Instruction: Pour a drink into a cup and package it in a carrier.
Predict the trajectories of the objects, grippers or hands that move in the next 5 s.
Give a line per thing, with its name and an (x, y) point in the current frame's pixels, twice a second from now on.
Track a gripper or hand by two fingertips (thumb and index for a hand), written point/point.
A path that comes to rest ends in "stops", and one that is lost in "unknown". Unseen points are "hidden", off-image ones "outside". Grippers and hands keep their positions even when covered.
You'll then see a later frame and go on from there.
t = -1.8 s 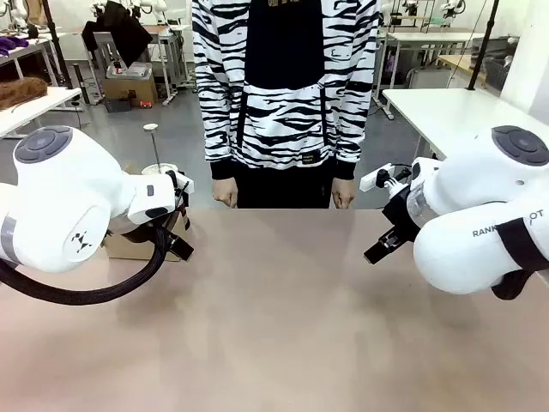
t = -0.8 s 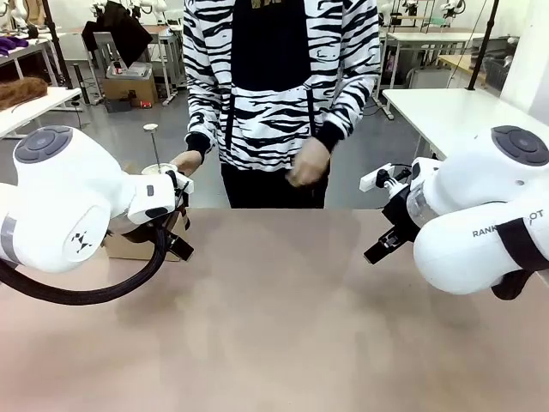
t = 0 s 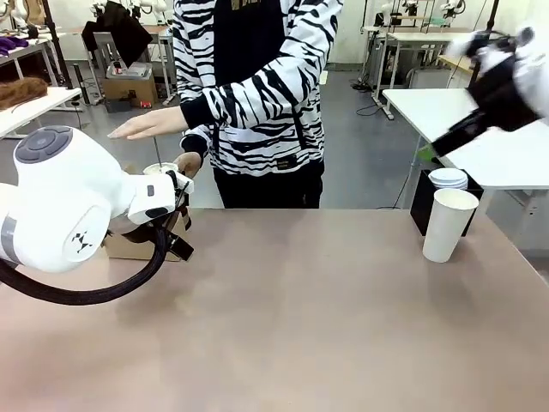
glass French press: (168, 198) (168, 198) (168, 198) (168, 198) (168, 198) (168, 198) (168, 198) (171, 197) (183, 162) (199, 112) (196, 117)
hand on the left: (175, 164)/(178, 177) (175, 164)/(178, 177) (175, 164)/(178, 177) (176, 164)/(178, 177) (176, 164)/(179, 177) (177, 165)/(179, 177) (177, 165)/(180, 177) (179, 165)/(182, 176) (184, 129)/(185, 141) (190, 79)/(190, 92) (181, 84)/(179, 99)
hand on the right: (129, 137)/(108, 136) (131, 147)/(112, 148) (133, 156)/(116, 158) (136, 160)/(120, 161) (140, 165)/(125, 163) (147, 171)/(133, 169) (149, 174)/(136, 173) (151, 173)/(138, 173) (171, 133)/(157, 130) (202, 76)/(185, 70) (202, 77)/(187, 74)
robot's right gripper: (455, 134)/(428, 153) (495, 159)/(488, 176) (490, 154)/(480, 171) (517, 174)/(512, 189) (487, 209)/(486, 226) (475, 211)/(471, 226) (470, 211)/(464, 227) (454, 214)/(448, 230) (438, 214)/(433, 229) (431, 214)/(426, 228) (430, 215)/(426, 226)

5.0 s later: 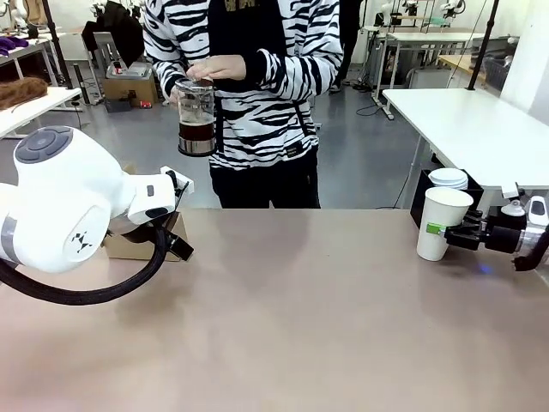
glass French press: (196, 117) (204, 122) (225, 118) (256, 123) (283, 131) (281, 141) stops
white paper cup: (442, 224) (440, 204) (374, 179) (339, 182) (317, 190) stops
hand on the left: (181, 84)/(179, 99) (185, 89)/(185, 105) (210, 89)/(207, 104) (245, 93)/(242, 107) (277, 99)/(273, 112) (281, 110)/(276, 121) (286, 115)/(279, 125) (291, 115)/(283, 125) (295, 113)/(287, 123) (296, 112)/(287, 122) (285, 116)/(278, 127)
hand on the right: (202, 77)/(187, 74) (209, 82)/(195, 81) (237, 78)/(223, 79) (265, 76)/(265, 83) (287, 78)/(303, 92) (289, 90)/(304, 110) (290, 96)/(307, 118) (292, 97)/(310, 121) (294, 95)/(313, 121) (295, 94)/(314, 119) (288, 92)/(305, 116)
robot's right gripper: (430, 215)/(426, 226) (428, 196)/(423, 208) (361, 167)/(352, 176) (321, 171)/(310, 179) (311, 182)/(301, 192) stops

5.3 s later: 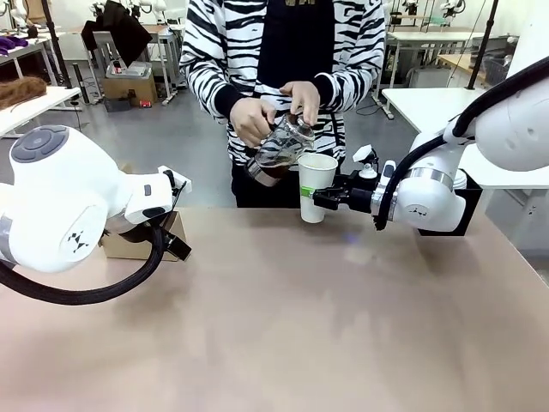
glass French press: (280, 149) (228, 162) (182, 180) (158, 196) stops
white plastic lid: (448, 176) (448, 176) (448, 176) (448, 176) (448, 176) hidden hidden (420, 111) (322, 157) (320, 163) (320, 164)
hand on the left: (272, 122)/(267, 135) (231, 125)/(225, 139) (189, 142)/(187, 155) (163, 163)/(166, 174) (176, 169)/(179, 179) (217, 187)/(215, 193) (257, 204)/(251, 207) (285, 191)/(291, 200) (303, 194)/(308, 225) stops
hand on the right: (280, 91)/(293, 113) (233, 116)/(226, 126) (188, 142)/(169, 144) (208, 167)/(198, 174) (305, 178)/(311, 194) (377, 176)/(385, 187) (449, 173)/(460, 180) (413, 96)/(431, 120) (302, 154)/(318, 167) (299, 169)/(313, 176) (298, 168)/(313, 176)

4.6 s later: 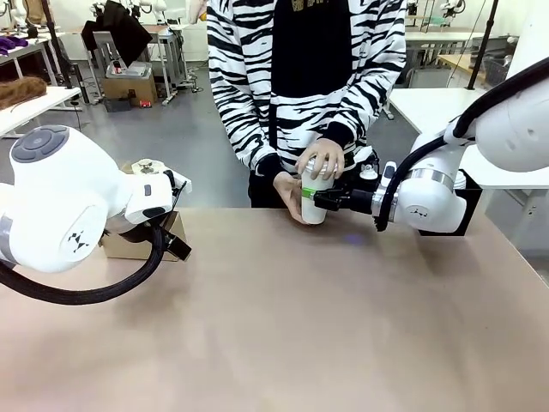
glass French press: (156, 197) (156, 197) (156, 197) (156, 197) (156, 197) (156, 197) (156, 197) (156, 197) (156, 197) (156, 197) (174, 189)
white paper cup: (317, 190) (317, 190) (317, 190) (317, 189) (317, 187) (317, 189) (317, 190) (317, 190) (317, 190) (317, 190) (326, 167)
white plastic lid: (320, 164) (320, 164) (320, 164) (321, 163) (322, 161) (322, 163) (321, 164) (321, 164) (321, 164) (321, 164) (330, 138)
hand on the left: (304, 191)/(310, 224) (304, 190)/(309, 224) (304, 189)/(308, 223) (305, 187)/(307, 222) (305, 185)/(307, 221) (305, 186)/(308, 223) (305, 188)/(308, 224) (302, 197)/(303, 221) (243, 198)/(238, 208) (160, 167)/(164, 176) (170, 154)/(175, 163)
hand on the right: (298, 172)/(312, 178) (298, 167)/(314, 176) (297, 163)/(315, 174) (297, 160)/(315, 172) (298, 157)/(315, 169) (298, 157)/(313, 170) (299, 162)/(311, 173) (309, 147)/(326, 160) (331, 161)/(342, 170) (341, 176)/(346, 181) (341, 175)/(344, 180)

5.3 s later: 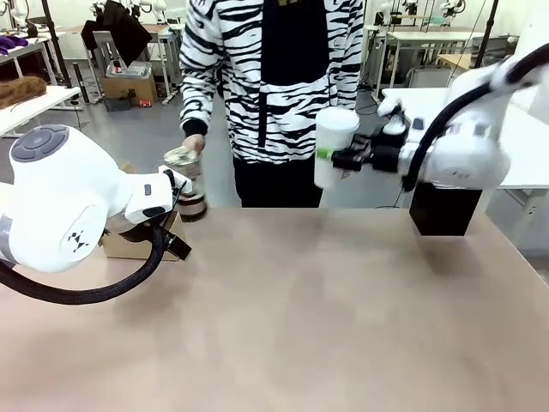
glass French press: (187, 184) (312, 146) (418, 129) (416, 102) (423, 85) (442, 82) (464, 87) (477, 94) stops
white paper cup: (333, 149) (375, 85) (395, 64) (394, 70) stops
white plastic lid: (337, 118) (383, 39) (409, 9) (406, 15) stops
hand on the left: (188, 150)/(192, 160) (301, 131)/(294, 146) (406, 130)/(401, 139) (397, 103)/(396, 111) (401, 84)/(401, 93) (423, 79)/(423, 88) (446, 84)/(446, 93) (461, 91)/(460, 100) (467, 95)/(465, 105) (470, 100)/(467, 109) outside
hand on the right: (341, 174)/(342, 179) (336, 163)/(336, 169) outside outside outside outside outside outside outside outside outside
robot's left gripper: (187, 257)/(158, 238) (187, 257)/(158, 238) (187, 257)/(159, 238) (187, 257)/(159, 238) (187, 256)/(159, 237) (173, 221)/(137, 205) (147, 161)/(104, 151) (134, 163)/(92, 160) (138, 164)/(97, 161) (143, 170)/(103, 168) (130, 174)/(123, 174)
robot's right gripper: (328, 140)/(318, 151) (364, 77)/(357, 87) (382, 59)/(375, 67) (380, 66)/(373, 74) stops

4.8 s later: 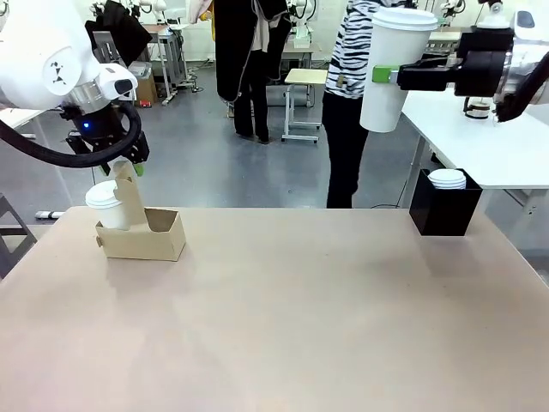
white paper cup: (394, 73) (394, 73) (394, 73) (394, 73) (394, 73) (394, 73) (394, 73) (394, 73) (387, 81) (381, 90) (374, 98)
white plastic lid: (405, 19) (405, 19) (405, 19) (405, 19) (405, 19) (405, 19) (405, 19) (405, 19) (397, 28) (390, 38) (383, 47)
brown cardboard cup carrier: (141, 227) (141, 227) (141, 225) (142, 216) (172, 209) (220, 231) (250, 259) (269, 278) stops
white lidded paper cup: (114, 215) (114, 215) (114, 213) (113, 203) (141, 193) (191, 215) (224, 245) (244, 267) stops
hand on the left: outside outside (270, 133)/(266, 136) (262, 133)/(258, 136) (261, 138)/(258, 141) (262, 144)/(258, 147) (254, 157)/(250, 160) (241, 175)/(237, 179) (238, 186)/(233, 190) (235, 197)/(230, 201) (232, 209)/(226, 213)
hand on the right: outside outside (347, 126)/(350, 129) (339, 132)/(339, 137) (342, 144)/(341, 150) (341, 153)/(341, 159) (338, 162)/(339, 168) (337, 174)/(340, 179) (339, 181)/(339, 186) (340, 187)/(339, 193) (341, 194)/(338, 200)
robot's left gripper: (139, 173)/(112, 172) (132, 176)/(120, 176) (128, 177)/(127, 177) (129, 174)/(128, 174) (148, 142)/(148, 142) (221, 167)/(220, 167) (261, 205)/(260, 205) (271, 224)/(270, 224) (274, 226)/(273, 226) (285, 222)/(264, 221) (281, 195)/(248, 193)
robot's right gripper: (380, 65)/(373, 73) (380, 65)/(373, 73) (380, 65)/(373, 73) (380, 65)/(373, 73) (379, 65)/(373, 73) (379, 65)/(373, 73) (379, 65)/(373, 73) (379, 65)/(373, 73) (379, 65)/(373, 73) (379, 65)/(373, 73) (361, 88)/(357, 96)

